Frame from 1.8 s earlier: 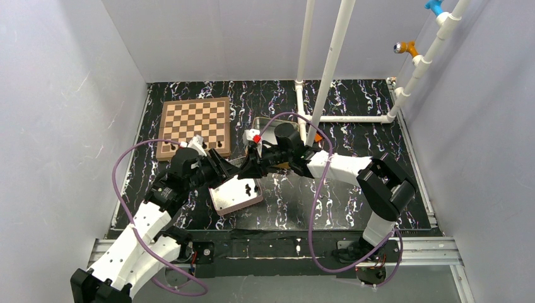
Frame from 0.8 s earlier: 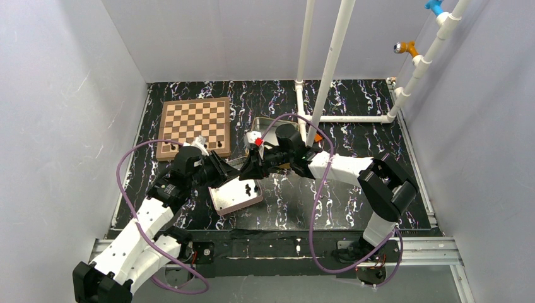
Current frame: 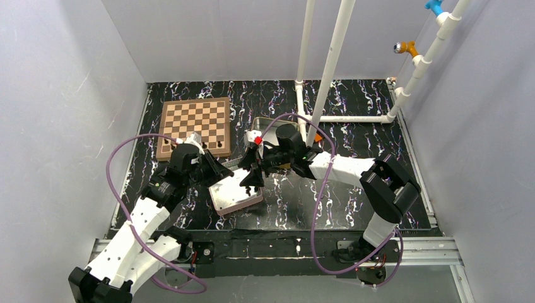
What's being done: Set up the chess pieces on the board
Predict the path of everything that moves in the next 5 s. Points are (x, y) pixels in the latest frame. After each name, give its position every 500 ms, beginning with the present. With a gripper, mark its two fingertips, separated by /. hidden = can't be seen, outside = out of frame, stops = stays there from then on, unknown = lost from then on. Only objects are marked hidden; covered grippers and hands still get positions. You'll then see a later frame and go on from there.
black chess pawn: (232, 174) hidden hidden hidden hidden (166, 141) stops
robot's left gripper: (230, 173)/(231, 172) (191, 158)/(193, 157) (162, 149)/(163, 148) (158, 149)/(159, 149) (161, 147)/(162, 146) (162, 145)/(163, 144) (163, 146)/(164, 145) (163, 147)/(164, 146) (163, 147)/(165, 146) (161, 149)/(166, 145) (145, 148)/(165, 133)
robot's right gripper: (239, 184)/(238, 166) (243, 187)/(242, 167) (245, 184)/(244, 163) (246, 181)/(246, 161) (248, 178)/(248, 158) stops

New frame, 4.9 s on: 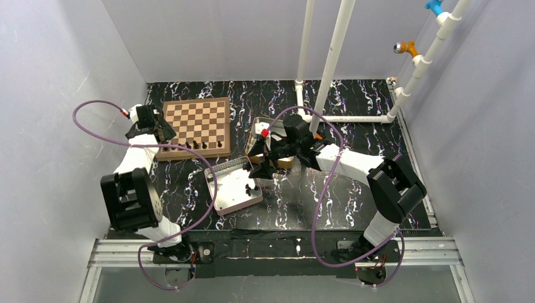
black chess pawn: (247, 187) (247, 187) (247, 187) (247, 187) (247, 187) (247, 187) (247, 187) (247, 186) (245, 183) (244, 176) (244, 173)
robot's left gripper: (149, 150)/(166, 137) (158, 147)/(177, 130) (183, 159)/(202, 145) (209, 171)/(231, 163) (232, 176)/(243, 173) (242, 183)/(248, 181) (246, 186)/(250, 185) (247, 187)/(249, 187) (245, 186)/(247, 186) (239, 182)/(240, 181) (240, 176)/(241, 175)
robot's right gripper: (248, 175)/(248, 155) (253, 181)/(250, 159) (258, 187)/(252, 165) (260, 188)/(253, 166) (260, 187)/(253, 165) (259, 187)/(253, 165) (259, 186)/(253, 164) (259, 186)/(253, 164) (259, 187)/(253, 165) (248, 184)/(243, 163) (244, 176)/(242, 164)

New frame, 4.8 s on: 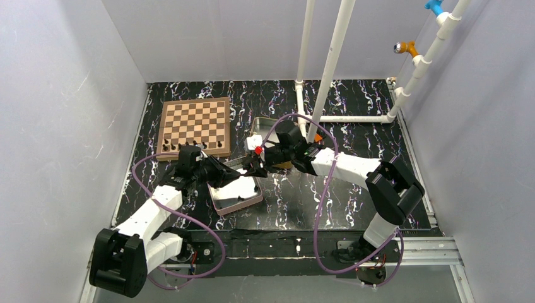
robot's left gripper: (240, 176)/(241, 175) (241, 173)/(242, 172) (242, 172)/(242, 171) (234, 176)/(240, 164) (187, 173)/(210, 163) (175, 179)/(200, 173) (177, 176)/(202, 169) (193, 171)/(216, 164) (206, 171)/(226, 165) (208, 174)/(226, 168) (211, 175)/(228, 170)
robot's right gripper: (243, 176)/(242, 164) (244, 175)/(244, 165) (243, 172)/(243, 169) (243, 170)/(243, 170) (231, 148)/(231, 148) (231, 142)/(231, 142) (238, 144)/(238, 144) (258, 156)/(258, 156) (281, 186)/(281, 186) (280, 188)/(280, 186) (280, 194)/(279, 183)

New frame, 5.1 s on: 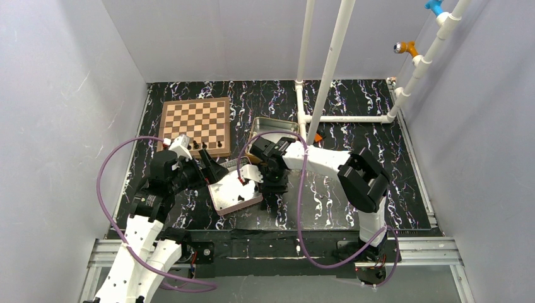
robot's left gripper: (211, 176)/(228, 170) (226, 179)/(245, 179) (262, 183)/(278, 189) (274, 184)/(282, 188) (280, 186)/(284, 189) (280, 187)/(283, 188) (280, 188)/(282, 188) (280, 186)/(280, 186) (219, 148)/(219, 148) (181, 132)/(181, 132) (175, 133)/(175, 133)
robot's right gripper: (280, 195)/(279, 183) (296, 187)/(291, 170) (320, 193)/(319, 176) (321, 192)/(321, 175) (320, 192)/(321, 175) (320, 192)/(321, 176) (320, 192)/(321, 176) (320, 192)/(321, 176) (319, 192)/(320, 176) (315, 186)/(316, 171) (313, 184)/(315, 170)

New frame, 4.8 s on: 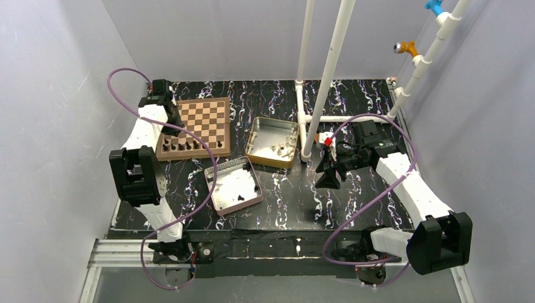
robot's left gripper: (176, 134)/(176, 134) (174, 134)/(174, 134) (174, 139)/(174, 139) (173, 138)/(173, 138) (172, 138)/(172, 138) (173, 140)/(173, 140) (173, 140)/(174, 140) (171, 137)/(174, 136) (160, 132)/(182, 124) (196, 146)/(217, 142) (222, 167)/(240, 172)

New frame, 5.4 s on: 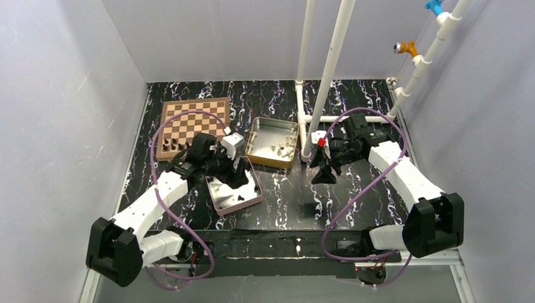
robot's left gripper: (238, 172)/(249, 181) (251, 183)/(256, 188) (256, 185)/(259, 189) (258, 185)/(259, 187) (258, 184)/(258, 184) (252, 184)/(252, 184) (232, 157)/(232, 157) (208, 139)/(208, 139) (188, 135)/(189, 135) (182, 133)/(182, 132) (179, 135)/(179, 135)

